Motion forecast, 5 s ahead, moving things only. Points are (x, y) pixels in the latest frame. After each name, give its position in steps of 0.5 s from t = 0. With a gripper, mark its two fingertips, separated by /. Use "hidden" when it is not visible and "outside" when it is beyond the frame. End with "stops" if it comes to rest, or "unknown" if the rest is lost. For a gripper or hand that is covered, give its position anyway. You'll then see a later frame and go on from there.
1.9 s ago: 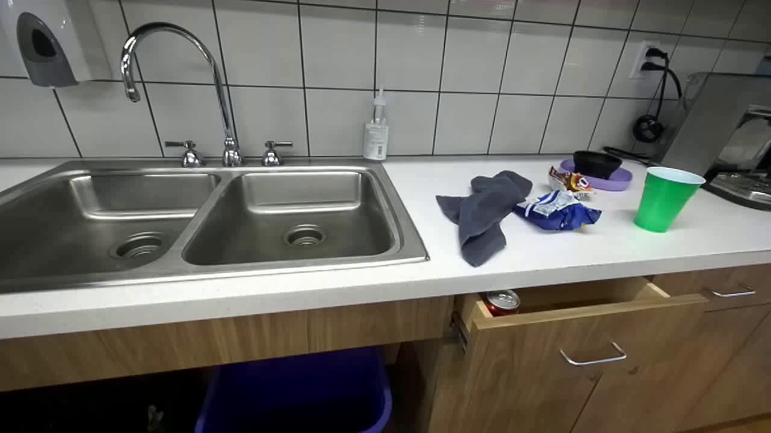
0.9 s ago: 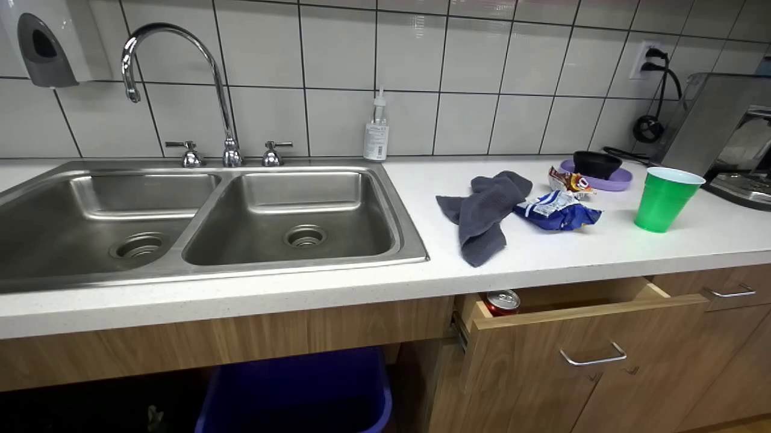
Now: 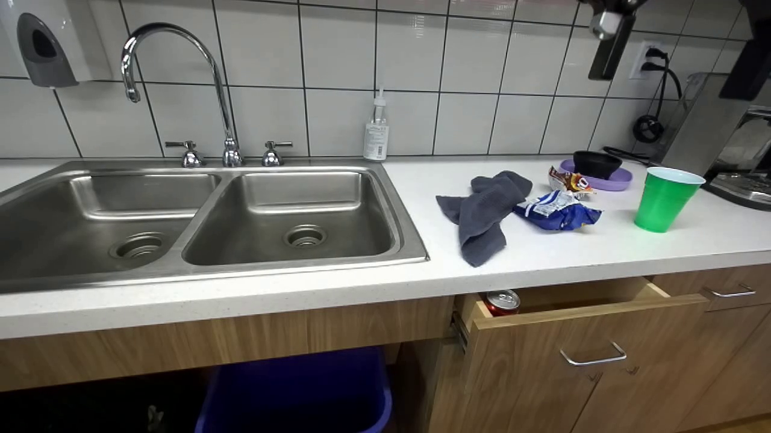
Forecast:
gripper: (722, 95)/(602, 78) (733, 117)/(618, 106) (756, 122)/(653, 117) outside/(691, 135) outside/(697, 160) (742, 177)/(670, 182) (709, 198)/(643, 204) (681, 226)/(621, 230) (667, 253)/(613, 259) (654, 272)/(603, 279) (640, 281)/(591, 286)

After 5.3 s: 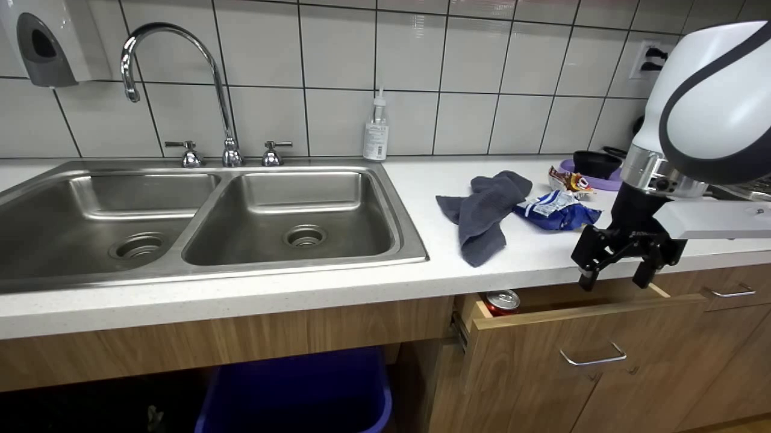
wooden drawer: (578, 325) (578, 325) (578, 325) (578, 325) (578, 325) (583, 331) (589, 338) (599, 349) (607, 359) (612, 363) (612, 363)
red soda can: (500, 304) (500, 304) (500, 304) (500, 304) (500, 304) (508, 315) (517, 327) (532, 349) (550, 373) (558, 386) (558, 386)
gripper: (635, 284)/(587, 289) (629, 288)/(582, 293) (623, 295)/(576, 299) (616, 297)/(571, 302) (615, 303)/(570, 307) (621, 305)/(575, 309) (641, 321)/(592, 326) (668, 344)/(613, 349) (694, 376)/(632, 380) (697, 382)/(629, 383) (702, 347)/(628, 346)

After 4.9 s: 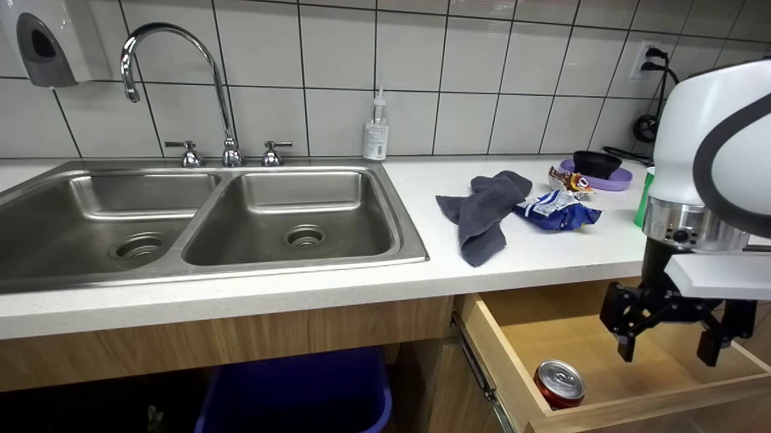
gripper: (699, 360)/(627, 359) (710, 312)/(632, 310) (697, 252)/(623, 249) (676, 207)/(610, 203) (645, 194)/(585, 192) (617, 191)/(563, 188) (597, 195)/(548, 191) (584, 200)/(537, 196) (577, 201)/(533, 197) (561, 204)/(544, 202) (553, 203)/(552, 203)

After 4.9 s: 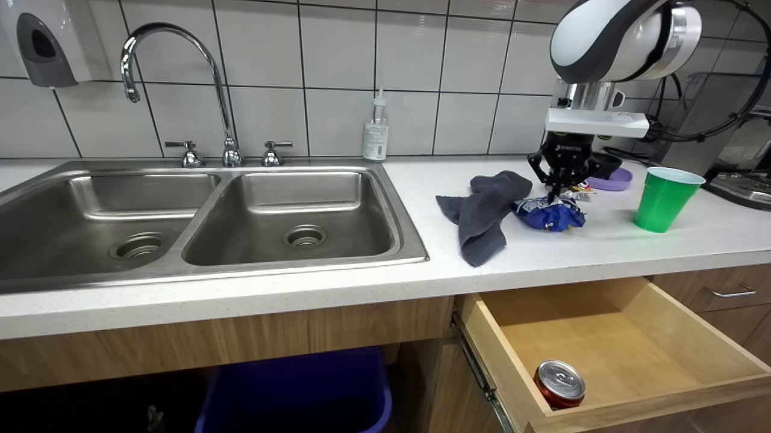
blue chip bag: (551, 213) (552, 209) (560, 202) (580, 208) (610, 229) (647, 270) (672, 305) (669, 322) (661, 338) (649, 349) (635, 358)
gripper: (553, 203)/(552, 203) (552, 198)/(552, 198) (561, 190)/(561, 190) (582, 194)/(582, 194) (612, 212)/(611, 212) (648, 255)/(648, 255) (672, 289)/(671, 289) (668, 306)/(667, 306) (658, 322)/(657, 322) (655, 336)/(654, 336) (645, 335)/(644, 335)

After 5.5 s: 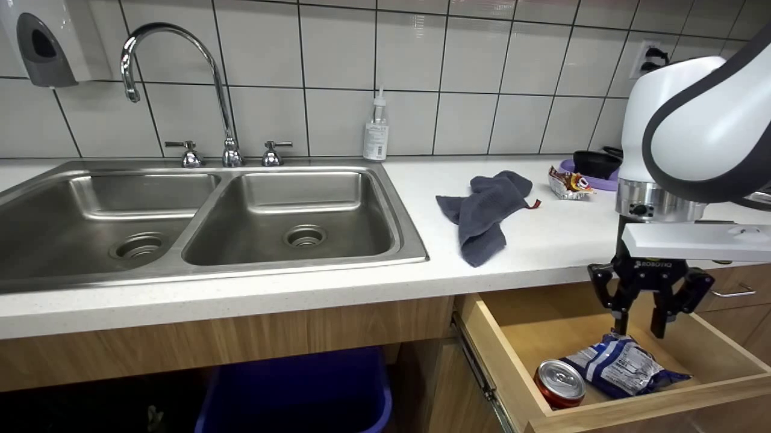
gripper: (653, 334)/(622, 332) (674, 302)/(606, 299) (683, 269)/(613, 265) (684, 233)/(615, 228) (672, 197)/(607, 191) (667, 190)/(603, 183) (664, 191)/(600, 184) (651, 188)/(592, 178) (645, 176)/(589, 165) (631, 171)/(580, 158) (620, 173)/(576, 157)

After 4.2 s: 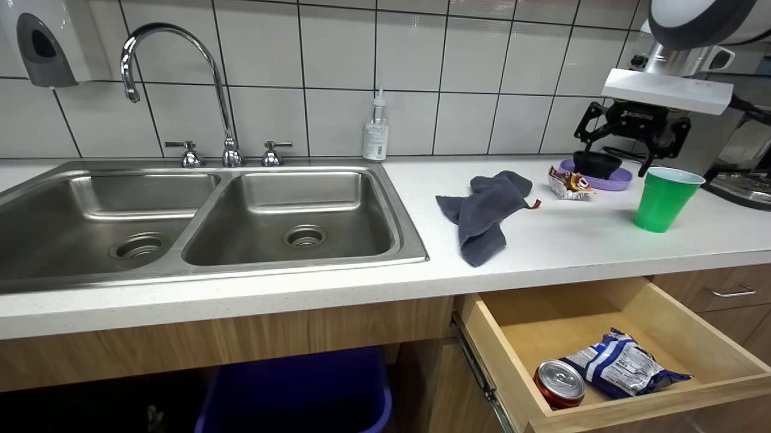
gripper: (639, 174)/(585, 162) (625, 170)/(578, 156) (618, 173)/(576, 157) (611, 173)/(574, 157) (601, 175)/(568, 158) (595, 177)/(564, 160) (590, 180)/(561, 163) (589, 181)/(560, 164) (587, 182)/(560, 167) (577, 180)/(567, 175) (572, 178)/(572, 178)

